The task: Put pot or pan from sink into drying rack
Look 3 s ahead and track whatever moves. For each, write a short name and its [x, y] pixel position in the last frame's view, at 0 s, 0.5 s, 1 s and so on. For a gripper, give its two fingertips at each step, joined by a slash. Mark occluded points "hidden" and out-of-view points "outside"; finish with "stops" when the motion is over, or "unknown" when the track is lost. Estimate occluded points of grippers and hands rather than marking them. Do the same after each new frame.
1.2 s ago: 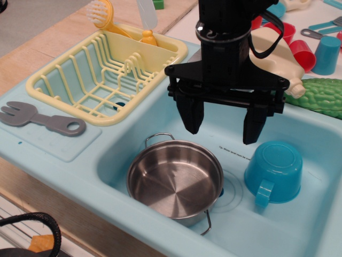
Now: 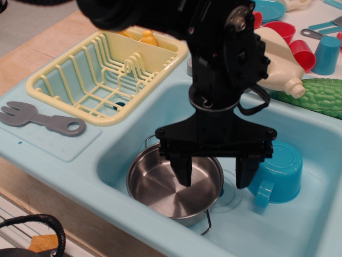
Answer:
stainless steel pot: [175, 183] [174, 182] [172, 180] [174, 157] [179, 123] [147, 84] [127, 60]
black robot gripper: [187, 186]/[240, 188] [198, 195]/[232, 198] [207, 195]/[221, 196] [212, 168]/[221, 171] [216, 127]/[226, 131] [179, 89]/[188, 93] [157, 65]/[166, 71]

